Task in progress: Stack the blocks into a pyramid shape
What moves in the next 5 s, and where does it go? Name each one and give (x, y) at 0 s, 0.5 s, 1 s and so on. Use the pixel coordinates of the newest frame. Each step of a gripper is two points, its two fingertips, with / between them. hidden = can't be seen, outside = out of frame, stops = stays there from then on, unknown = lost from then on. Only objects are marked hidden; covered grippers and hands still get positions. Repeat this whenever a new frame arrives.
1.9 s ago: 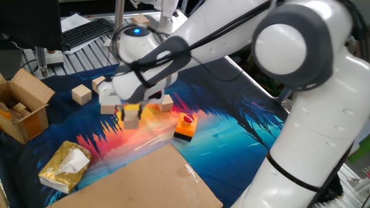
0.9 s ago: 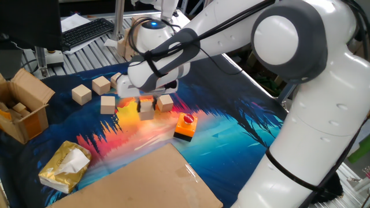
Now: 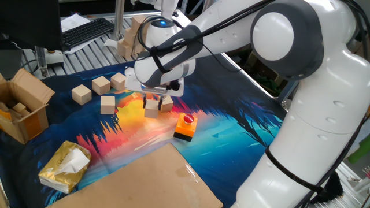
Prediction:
gripper: (158, 109)/(146, 108) (159, 110)/(148, 107) (159, 110)/(149, 105) (159, 110)/(151, 103) (158, 110)/(152, 102) (156, 109)/(152, 100) stops

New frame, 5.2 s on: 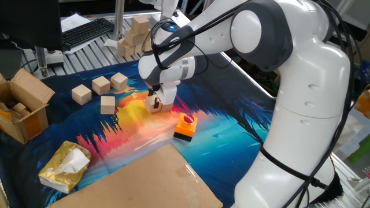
gripper: (155, 107)/(150, 99) (156, 109)/(151, 101) (156, 108)/(152, 101) (156, 108)/(151, 100) (155, 108)/(151, 100) (156, 107)/(151, 99) (156, 108)/(151, 100) (156, 108)/(151, 100) (156, 108)/(151, 100) (159, 112)/(149, 98) (162, 111)/(149, 99)

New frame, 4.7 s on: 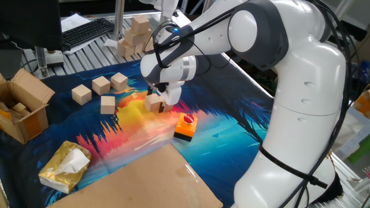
gripper: (160, 111)/(149, 98) (162, 111)/(150, 99) (163, 110)/(150, 98) (165, 108)/(152, 96) (162, 106)/(149, 94) (155, 98)/(143, 86) (154, 100)/(141, 88) (153, 101)/(141, 88) (153, 101)/(141, 88) (153, 101)/(141, 88) (148, 96)/(146, 93)

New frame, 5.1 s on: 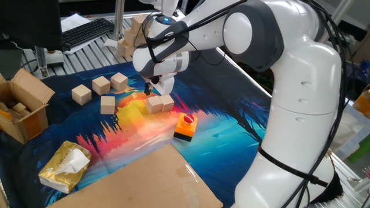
gripper: (147, 94)/(147, 94) (147, 94)/(147, 94) (147, 95)/(147, 95) (147, 94)/(147, 94) (147, 93)/(147, 93) (147, 94)/(147, 94) (147, 96)/(147, 96) (148, 97)/(148, 97) (149, 97)/(149, 97) (148, 96)/(148, 96) (138, 86)/(138, 86)

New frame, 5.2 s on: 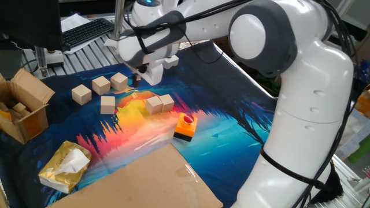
gripper: (135, 86)/(135, 86) (126, 89)/(126, 89) (120, 94)/(120, 94) (116, 98)/(116, 98) (112, 102)/(112, 102) (108, 106)/(108, 106) (108, 106)/(108, 106) (108, 106)/(108, 106) (112, 111)/(87, 115) (115, 104)/(91, 107) (116, 97)/(94, 100)

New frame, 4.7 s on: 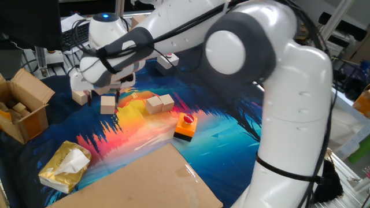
wooden cube: (108, 105) (108, 105) (108, 105) (108, 105) (108, 105) (108, 105) (108, 105) (106, 105) (105, 105) (105, 105) (109, 98)
gripper: (115, 103)/(91, 106) (116, 96)/(94, 98) (117, 96)/(95, 98) (118, 99)/(95, 100) (117, 102)/(95, 102) (117, 104)/(94, 103) (116, 104)/(94, 103) (116, 104)/(94, 103) (116, 104)/(94, 103) (111, 104)/(99, 103) (113, 99)/(101, 99)

